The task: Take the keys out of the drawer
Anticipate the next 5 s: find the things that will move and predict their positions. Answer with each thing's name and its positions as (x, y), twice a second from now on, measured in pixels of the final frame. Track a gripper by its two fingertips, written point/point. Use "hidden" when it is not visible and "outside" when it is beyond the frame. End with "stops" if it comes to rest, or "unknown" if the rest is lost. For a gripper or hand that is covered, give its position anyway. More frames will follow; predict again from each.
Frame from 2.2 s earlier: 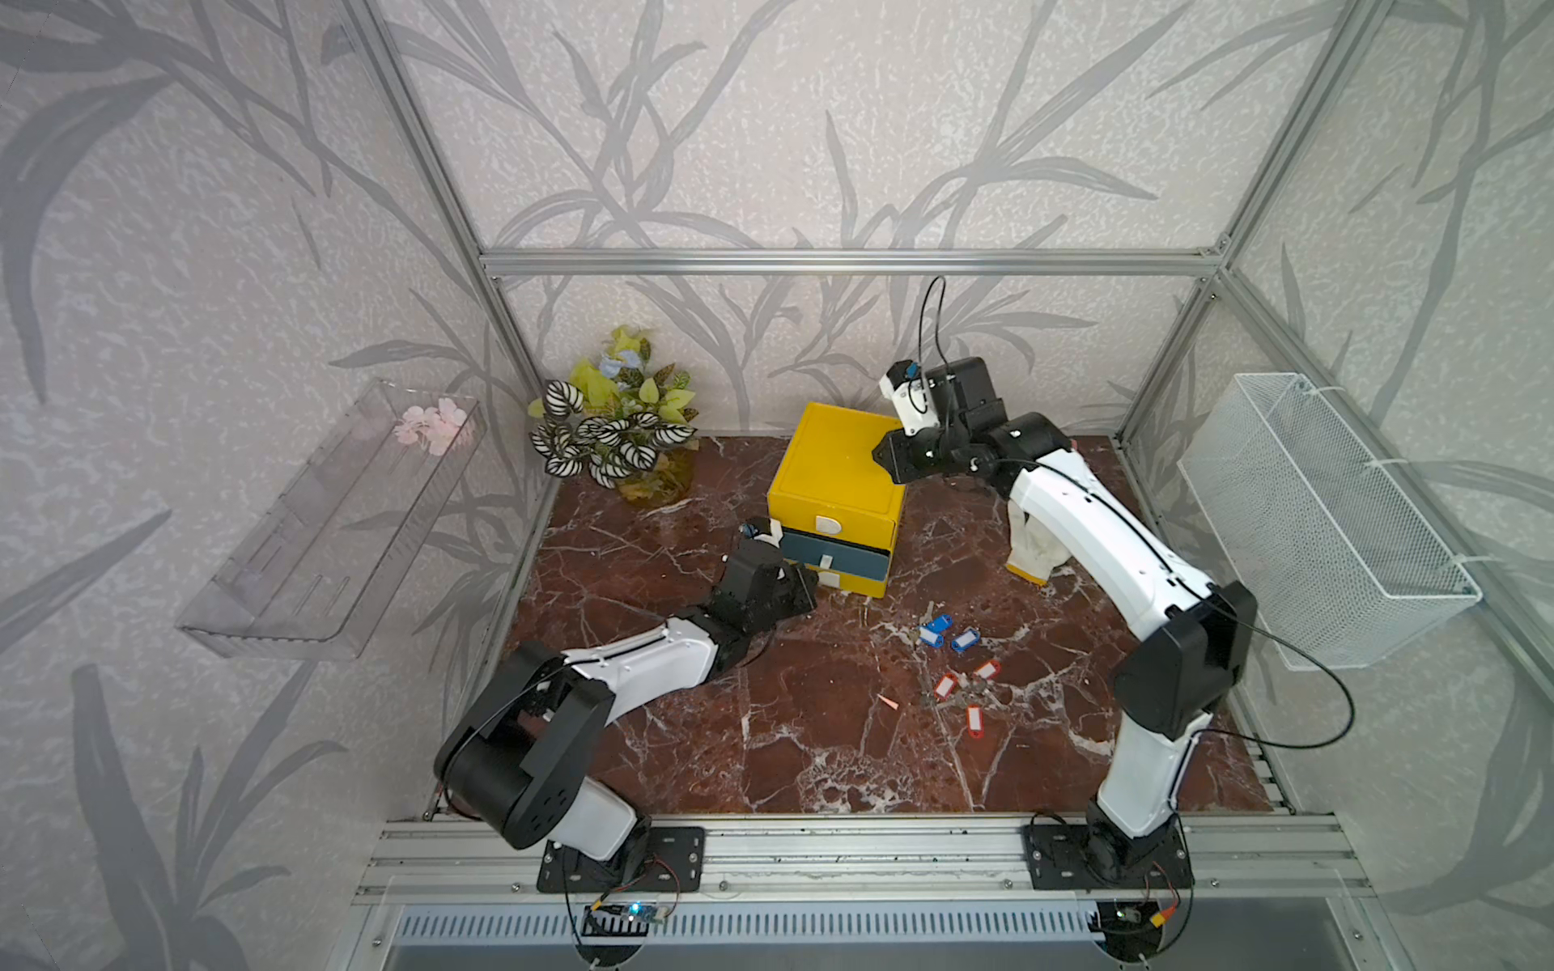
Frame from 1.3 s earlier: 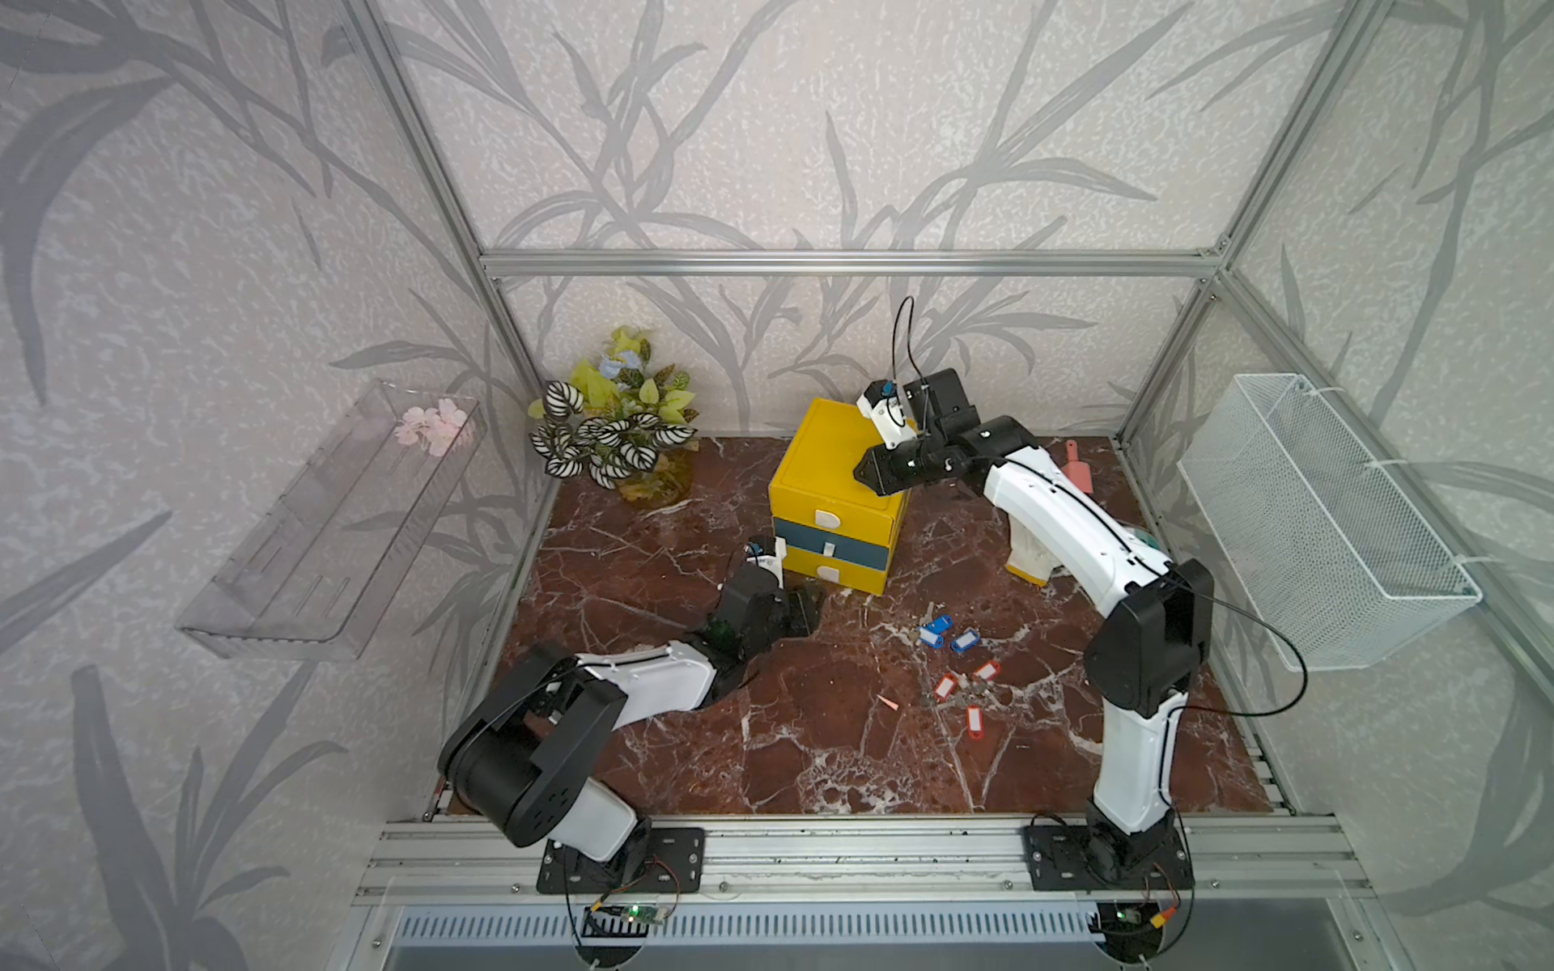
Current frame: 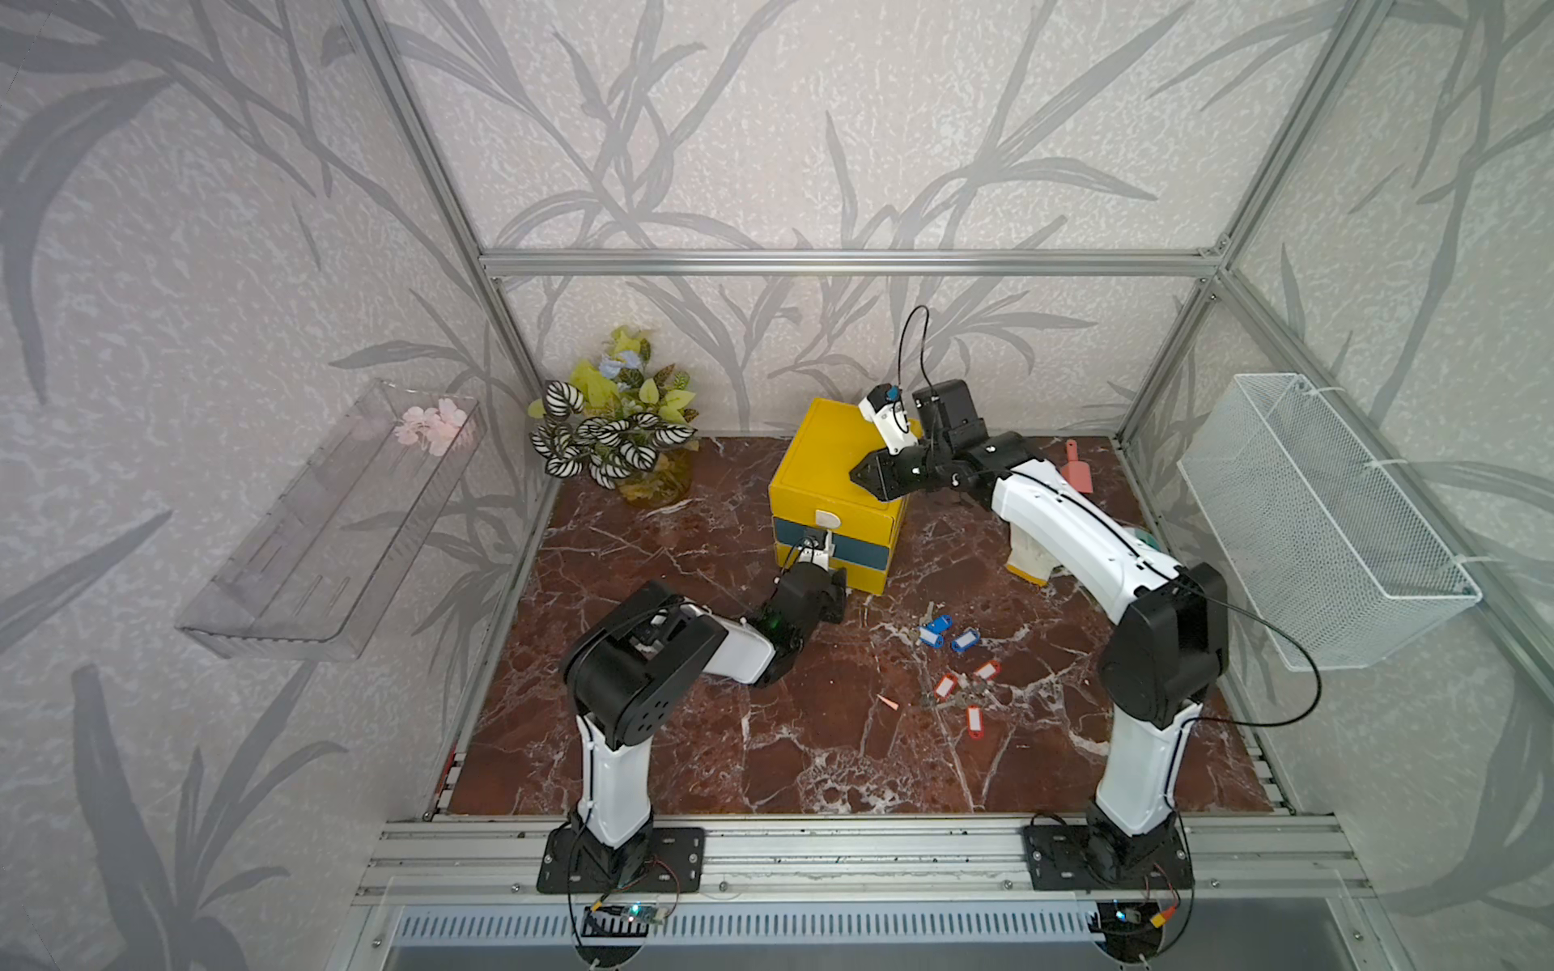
yellow drawer: (840, 539) (840, 539) (834, 553) (824, 576) (817, 592) (815, 599) (812, 605) stops
robot's left gripper: (816, 565)/(842, 570) (819, 566)/(838, 570) (812, 584)/(831, 588) (794, 615)/(814, 620) (783, 632)/(802, 639) (775, 651)/(792, 657) (760, 646)/(782, 654) (726, 630)/(750, 630) (699, 627)/(723, 623) stops
robot's right gripper: (850, 477)/(859, 475) (855, 481)/(863, 478) (856, 483)/(864, 480) (854, 486)/(863, 483) (854, 493)/(863, 490) (859, 499)/(869, 495) (856, 517)/(870, 510) (824, 591)/(838, 576) (822, 613)/(832, 596) (852, 607)/(862, 590) (872, 602)/(882, 585)

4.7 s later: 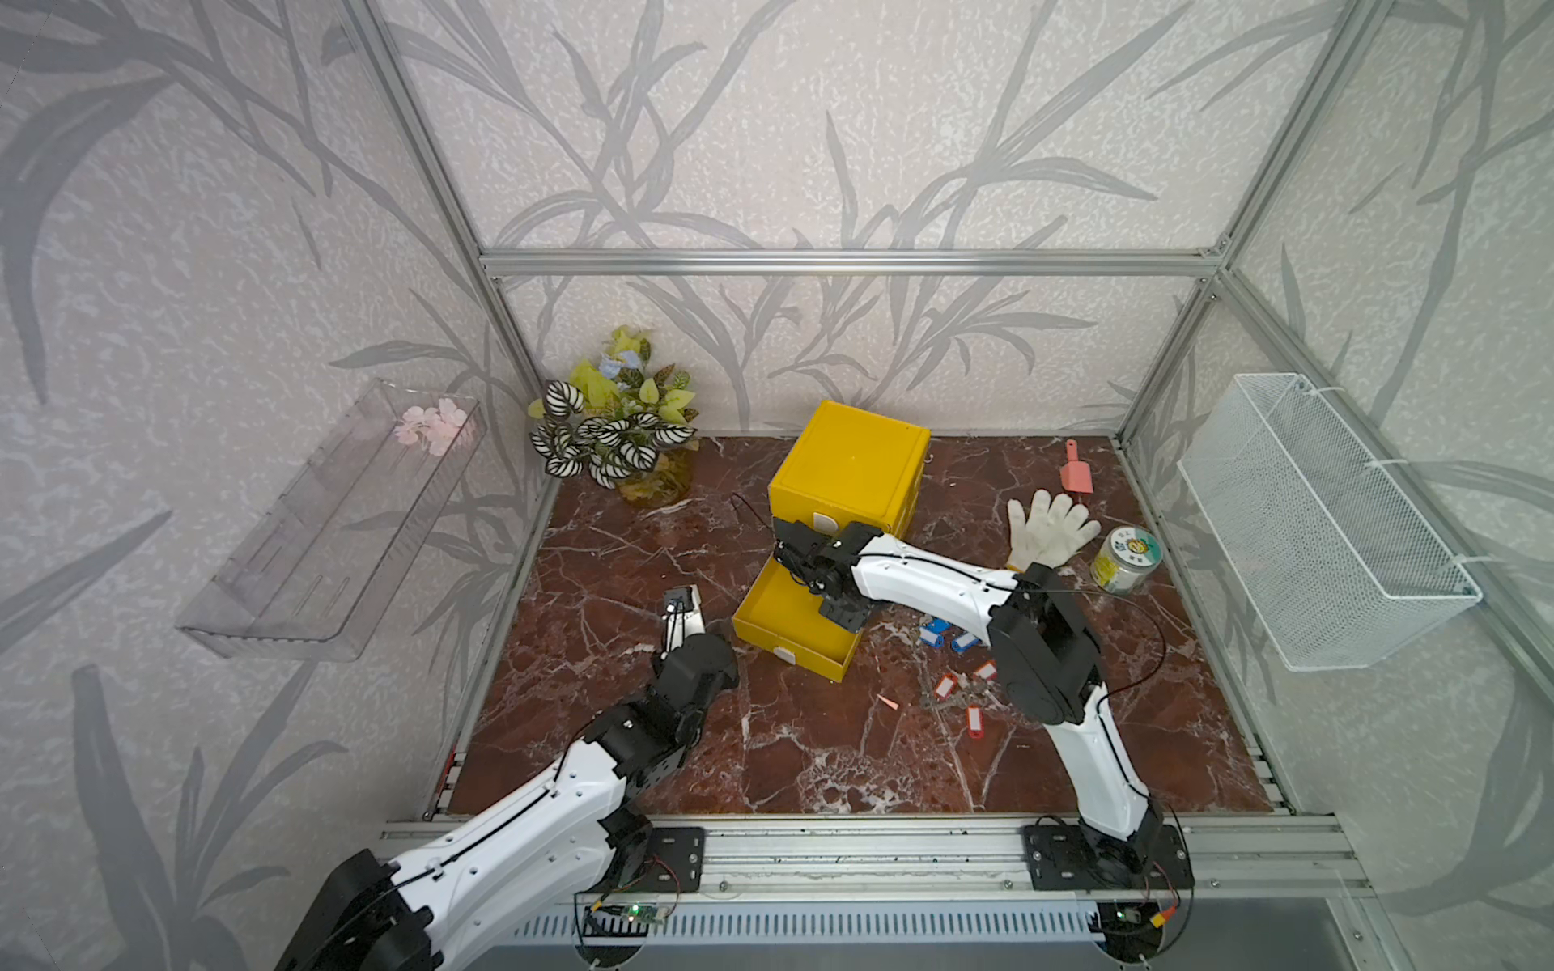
yellow drawer: (806, 612) (823, 612) (823, 612) (823, 612) (825, 612) (826, 612) (830, 610) (835, 607) stops
robot's left gripper: (696, 629)/(720, 626) (697, 630)/(721, 627) (697, 633)/(721, 630) (697, 636)/(720, 633) (725, 594)/(748, 594) (820, 572)/(840, 577) (862, 589)/(883, 596) (862, 577)/(884, 582) (861, 584)/(872, 586) (849, 592)/(853, 593) (853, 566)/(877, 568)
robot's right gripper: (860, 606)/(870, 589) (862, 603)/(873, 587) (853, 602)/(865, 587) (854, 614)/(867, 600) (831, 590)/(847, 576) (935, 581)/(958, 572) (948, 588)/(971, 581) (953, 589)/(975, 582) (949, 592)/(970, 585) (944, 589)/(965, 582) (908, 454)/(940, 454)

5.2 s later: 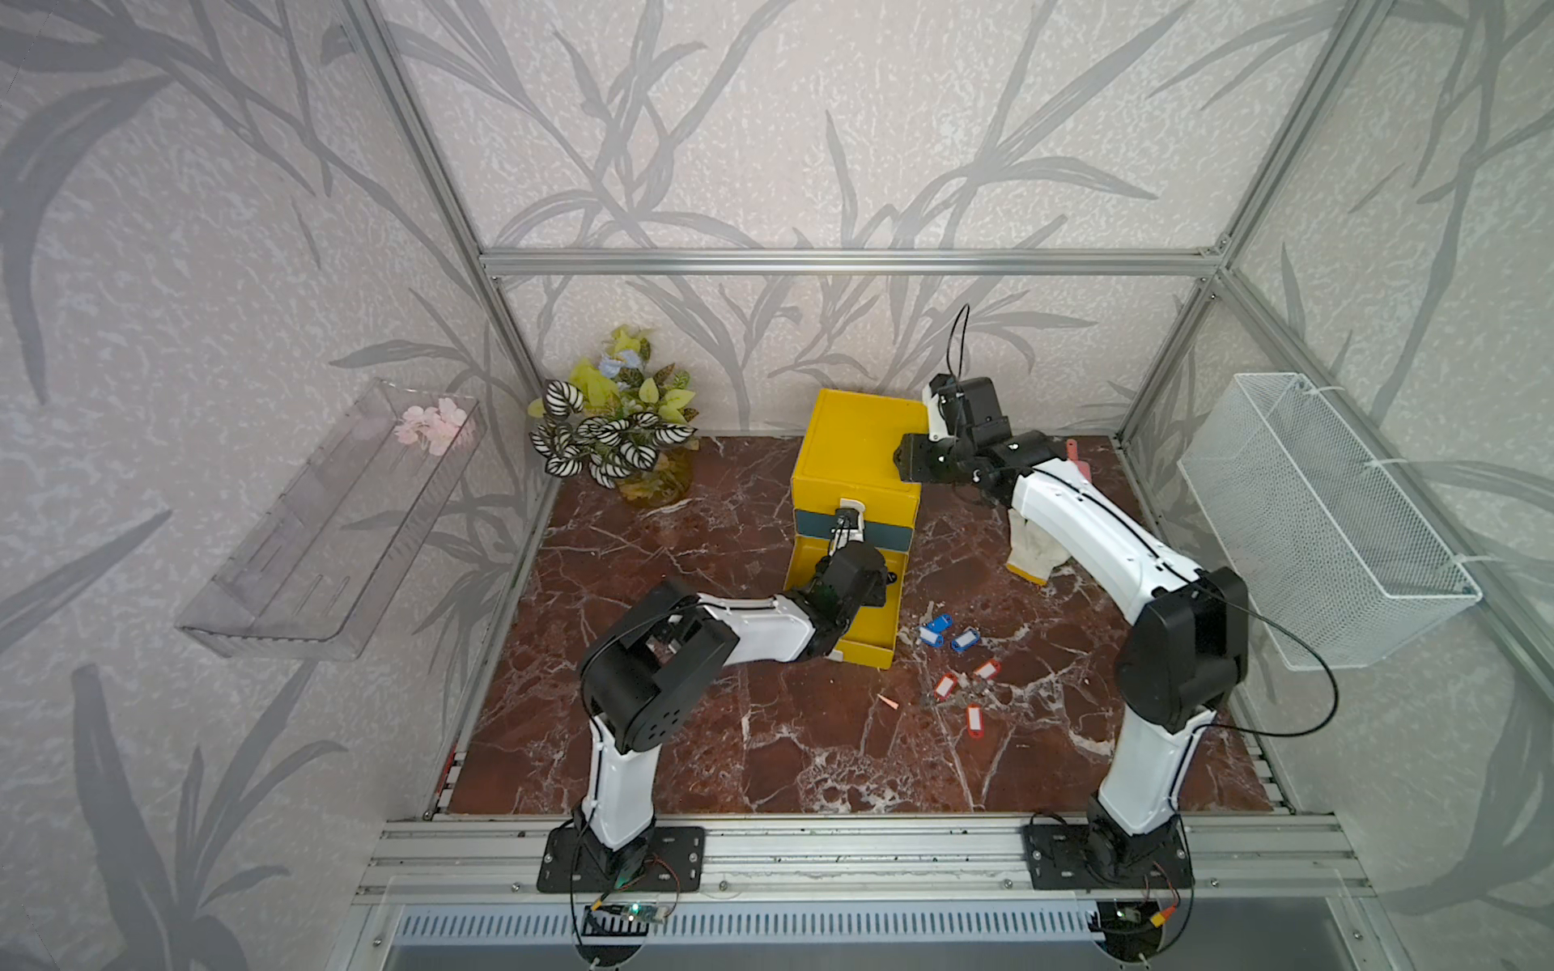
robot's left gripper: (852, 558)/(876, 559) (862, 564)/(886, 565) (868, 571)/(885, 572) (864, 573)/(865, 573) (852, 558)/(853, 558) (745, 544)/(745, 544) (701, 599)/(722, 591) (780, 534)/(803, 531) (832, 570)/(853, 571) stops

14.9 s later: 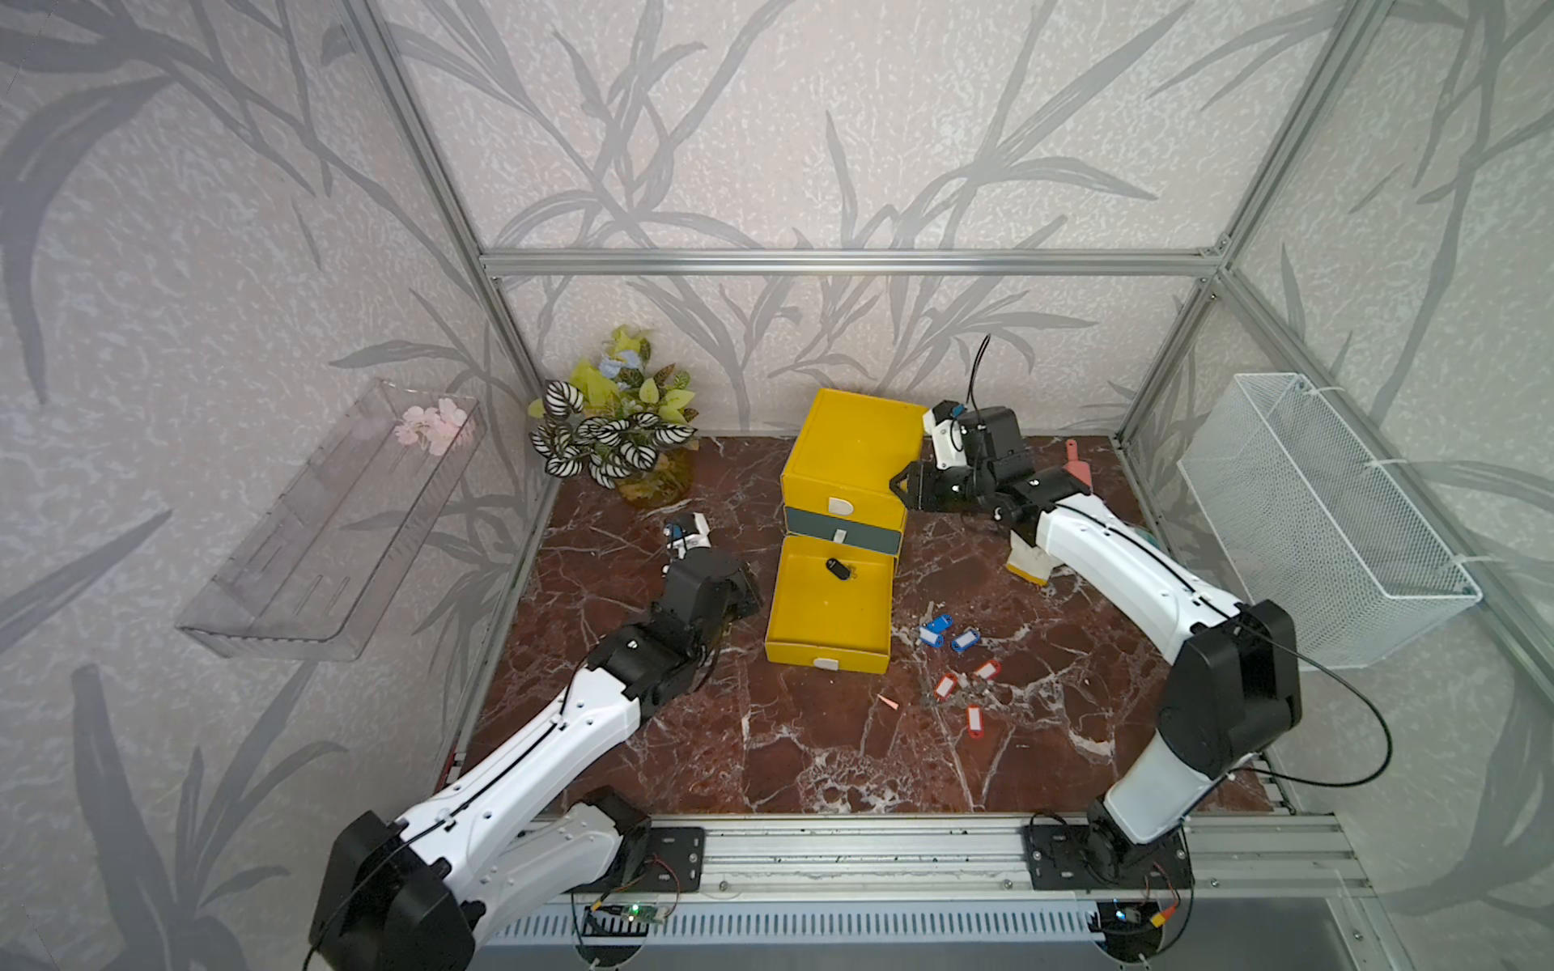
robot's left gripper: (739, 567)/(740, 567) (695, 628)/(718, 617) (798, 566)/(821, 569) (849, 573)/(865, 587) (851, 575)/(864, 591) (850, 575)/(857, 584) (844, 586)/(844, 586) (822, 590)/(842, 595) (823, 571)/(843, 565) stops

